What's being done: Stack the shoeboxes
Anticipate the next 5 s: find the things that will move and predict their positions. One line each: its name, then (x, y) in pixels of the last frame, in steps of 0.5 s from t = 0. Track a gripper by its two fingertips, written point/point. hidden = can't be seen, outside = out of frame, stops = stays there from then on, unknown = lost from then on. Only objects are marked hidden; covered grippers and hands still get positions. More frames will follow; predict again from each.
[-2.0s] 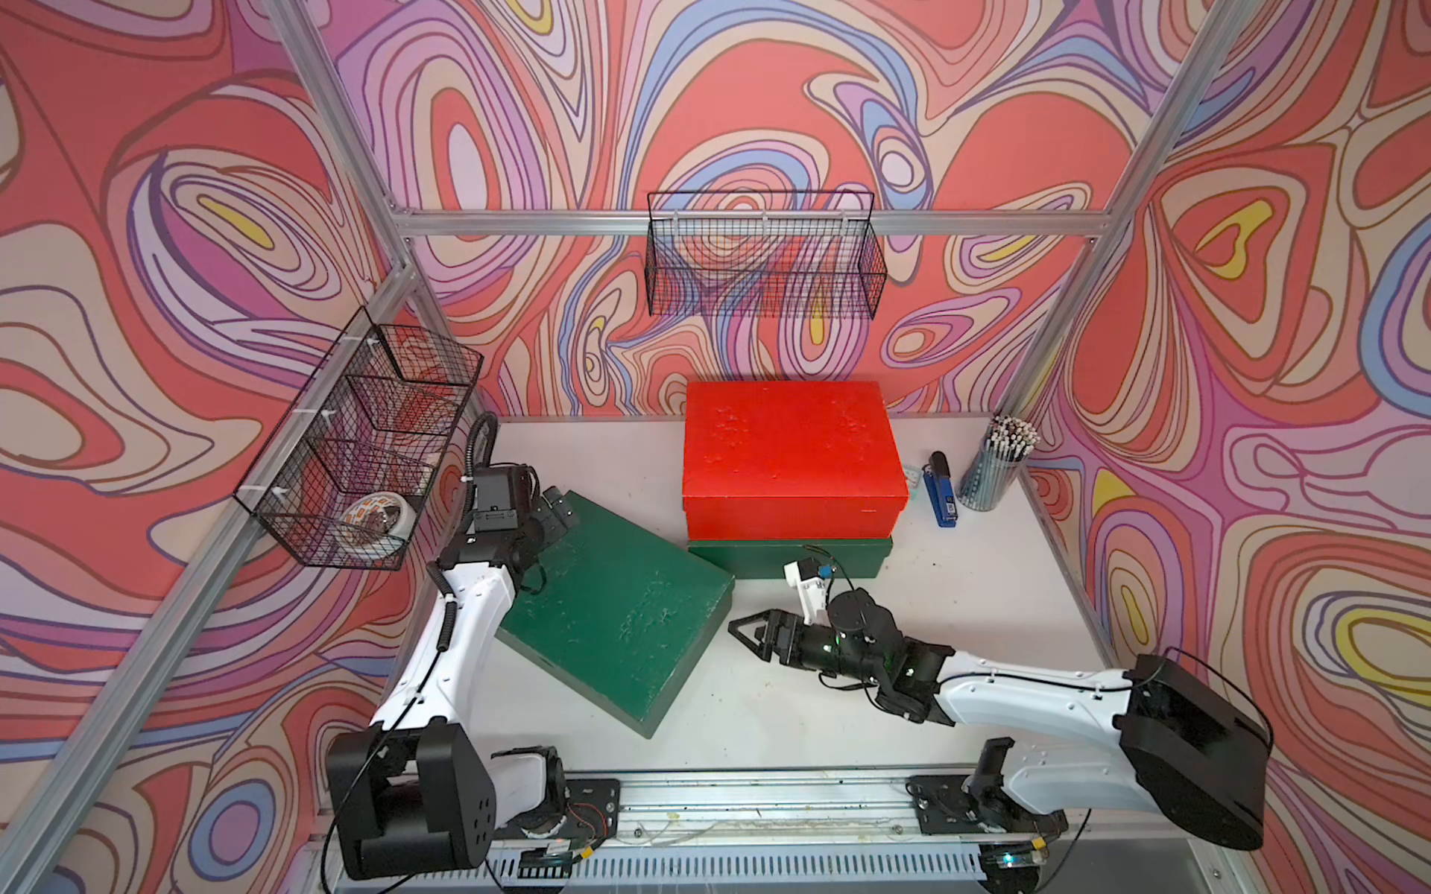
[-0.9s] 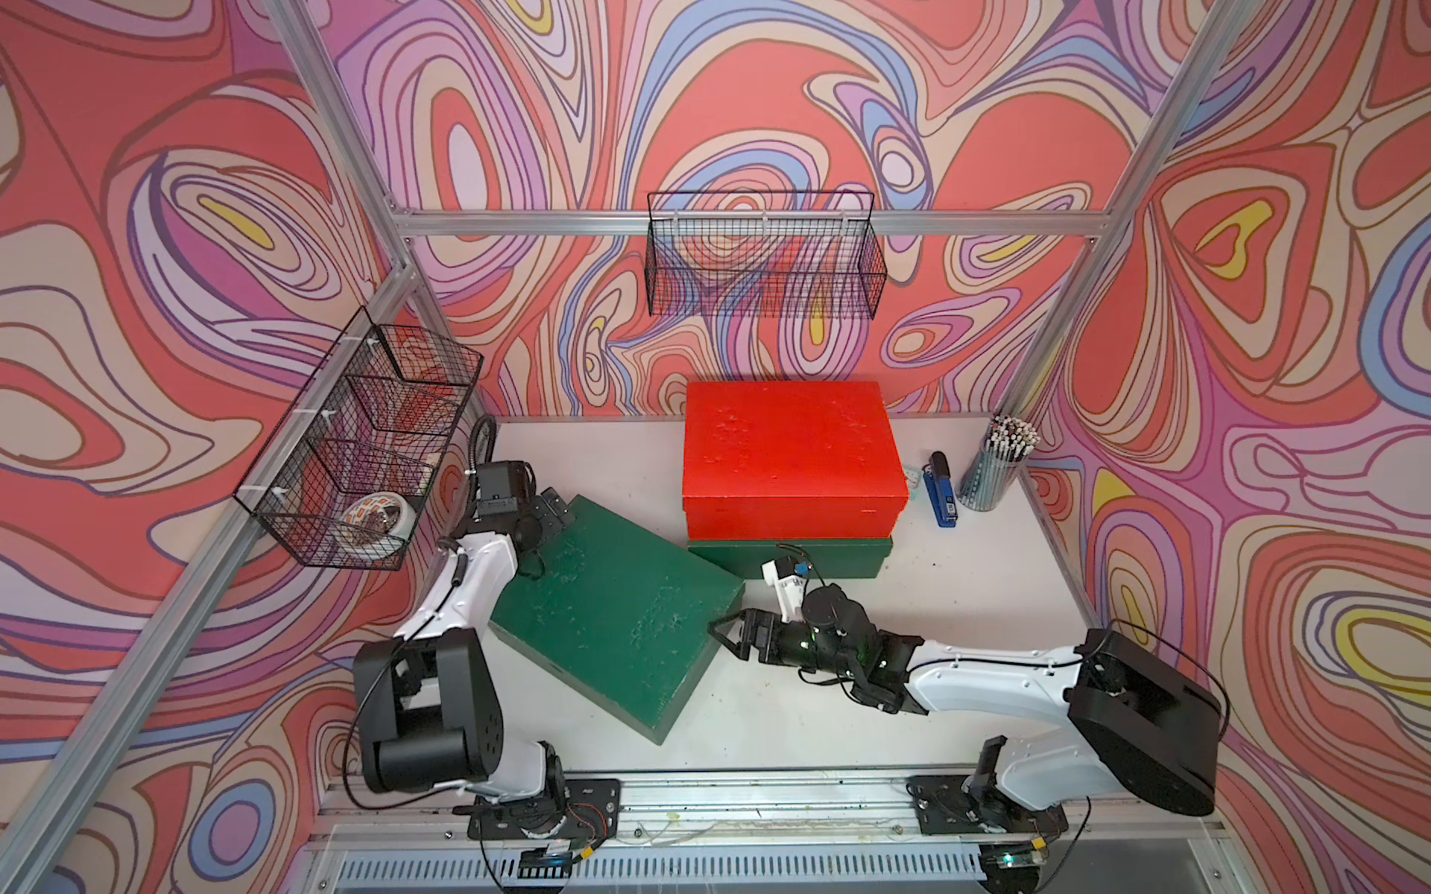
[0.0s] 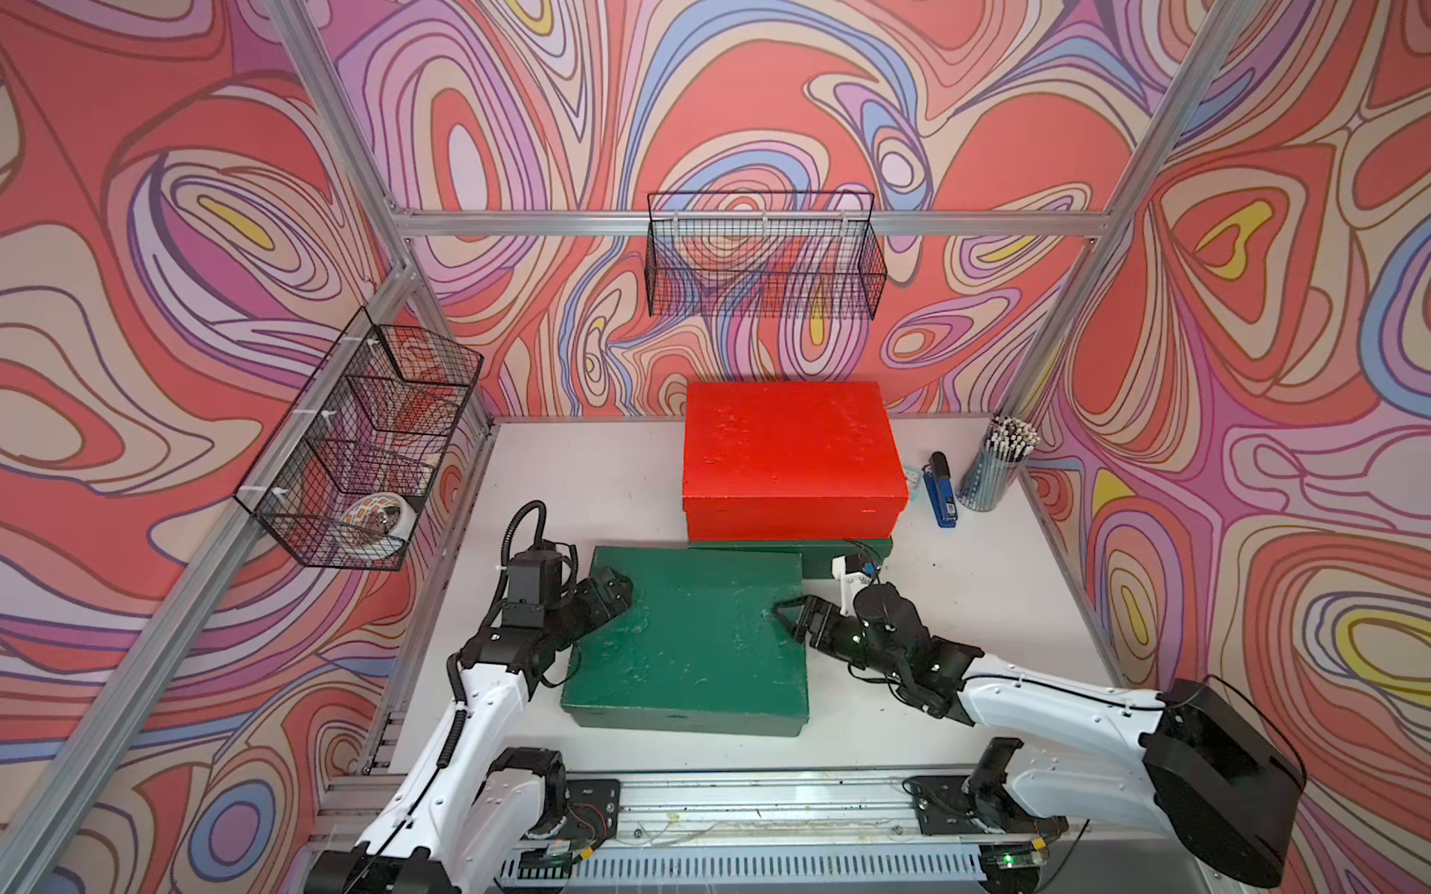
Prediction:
green shoebox: (689, 637) (754, 637) (774, 637) (780, 642) (783, 642) (788, 633) (796, 609) (814, 563) (818, 512) (824, 452) (821, 413)
robot's left gripper: (586, 612)/(630, 583) (650, 625)/(698, 607) (666, 629)/(715, 617) (665, 646)/(714, 638) (674, 644)/(722, 636) (677, 635)/(727, 623) (678, 619)/(729, 605) (685, 575)/(743, 563) (691, 532)/(755, 515) (703, 458)/(771, 438) (707, 404)/(770, 379)
robot's right gripper: (774, 607)/(802, 621) (823, 595)/(851, 614) (842, 595)/(870, 616) (847, 606)/(879, 626) (847, 608)/(878, 629) (851, 604)/(881, 625) (869, 576)/(897, 596) (900, 513)/(926, 533) (905, 452)/(933, 475) (904, 406)/(942, 433) (898, 363)/(941, 392)

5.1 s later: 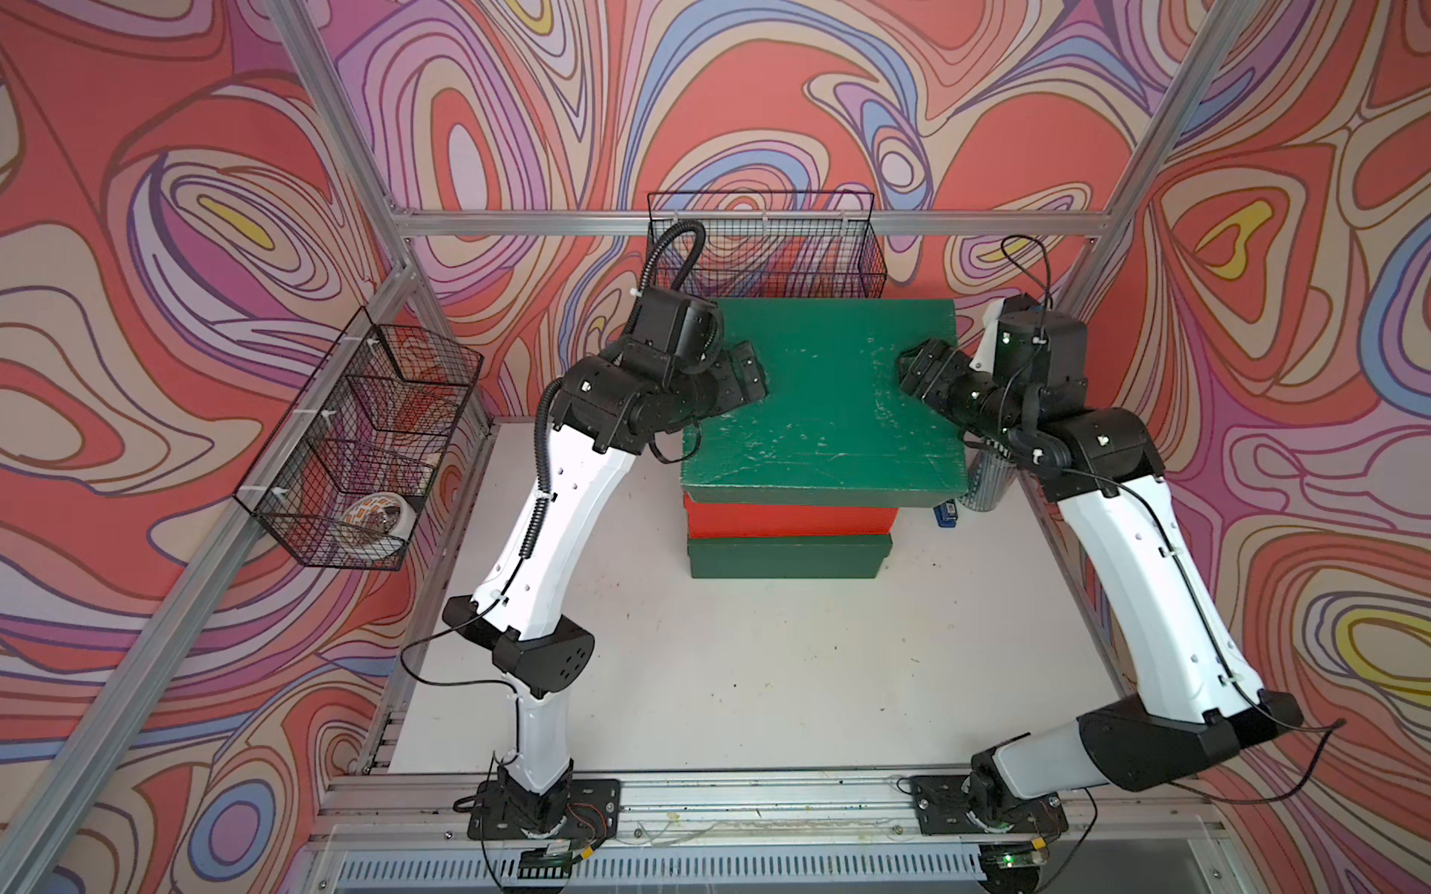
robot's left gripper: (707, 401)/(769, 375) (716, 405)/(772, 379) (734, 409)/(786, 383) (726, 414)/(775, 388) (675, 406)/(727, 382) (646, 499)/(691, 487) (700, 513)/(746, 507) (695, 486)/(747, 479) (684, 477)/(740, 471) (672, 475)/(729, 466) (671, 473)/(727, 465)
robot's right gripper: (894, 359)/(938, 387) (886, 365)/(930, 391) (900, 348)/(939, 378) (907, 345)/(945, 379) (961, 345)/(995, 386) (978, 417)/(1011, 454) (959, 445)/(986, 478) (948, 437)/(973, 468) (944, 435)/(966, 466) (945, 434)/(967, 465) (960, 380)/(985, 414)

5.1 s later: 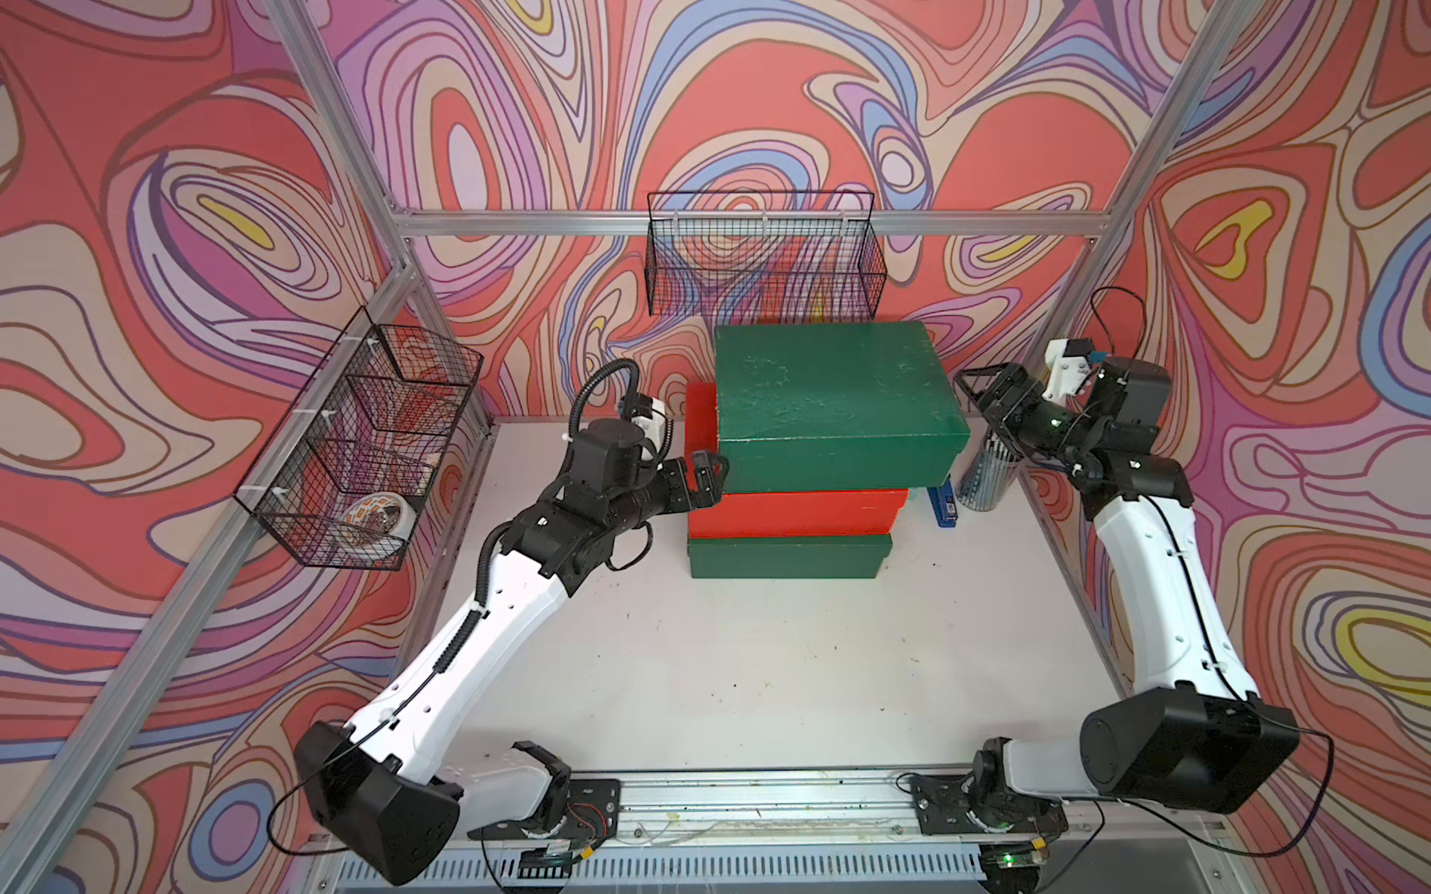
green shoebox: (836, 411) (836, 411) (827, 409) (818, 409) (806, 412) stops
robot's left gripper: (672, 472)/(727, 464) (681, 464)/(732, 457) (690, 453)/(739, 441) (702, 422)/(747, 408) (690, 432)/(736, 418) (686, 438)/(731, 424) (651, 428)/(702, 413) (523, 495)/(590, 473) (484, 581)/(545, 553) (506, 571)/(563, 552) (533, 547)/(588, 538)
robot's right gripper: (959, 375)/(984, 410) (939, 378)/(963, 414) (907, 377)/(932, 410) (896, 377)/(921, 410) (879, 378)/(906, 409) (875, 379)/(903, 409) (896, 365)/(930, 395) (960, 438)/(1003, 467) (945, 516)/(995, 534) (937, 522)/(986, 539) (928, 524)/(978, 536)

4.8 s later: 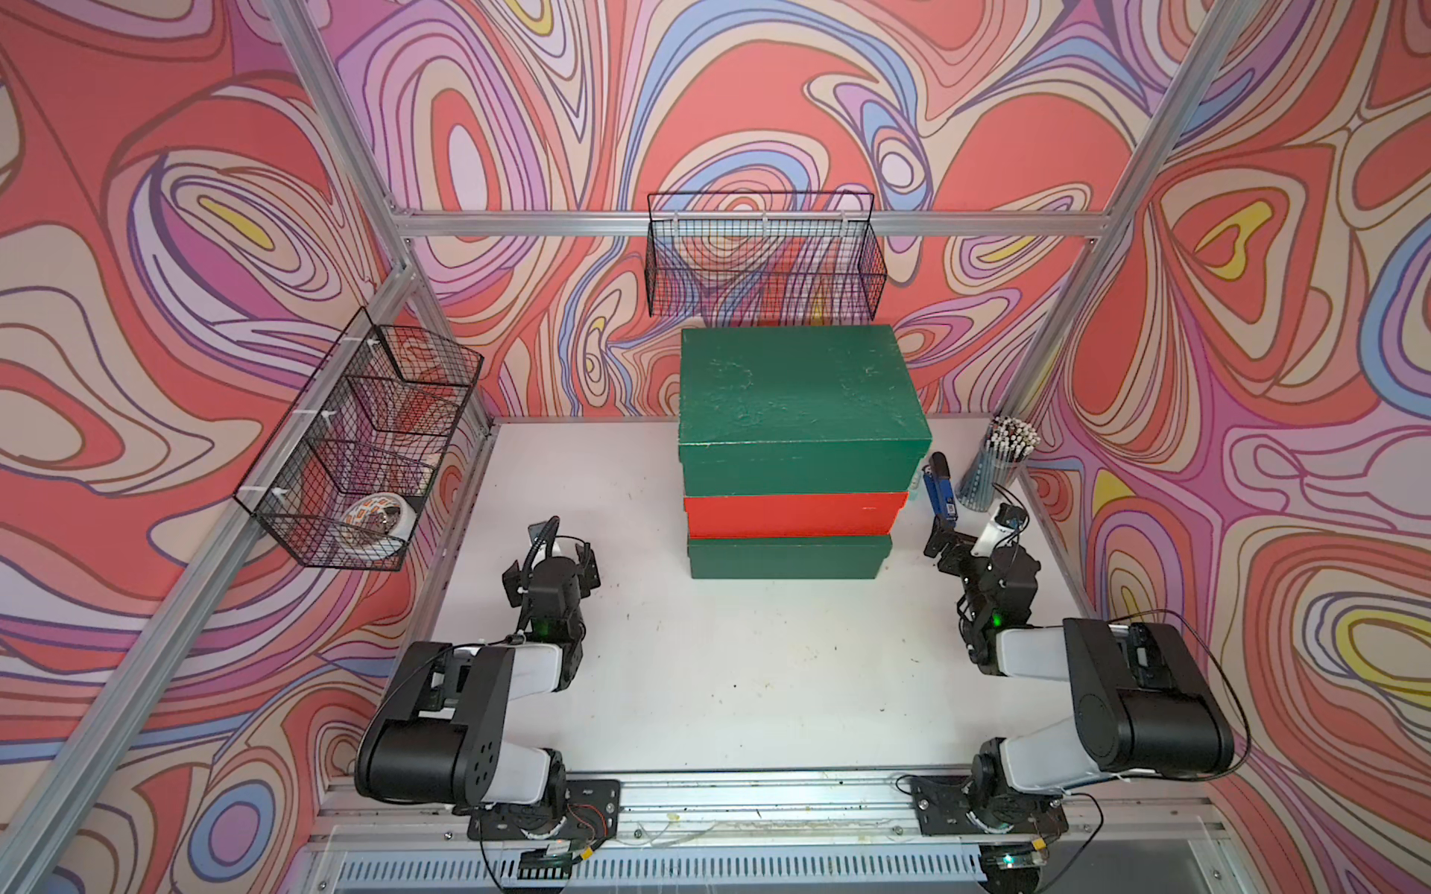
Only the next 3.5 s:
robot's right gripper: (937, 516)/(988, 530) (895, 512)/(945, 513) (914, 513)/(967, 522) (913, 515)/(965, 523) (909, 515)/(962, 522) (915, 501)/(968, 510) (915, 511)/(968, 521) (919, 530)/(972, 540)

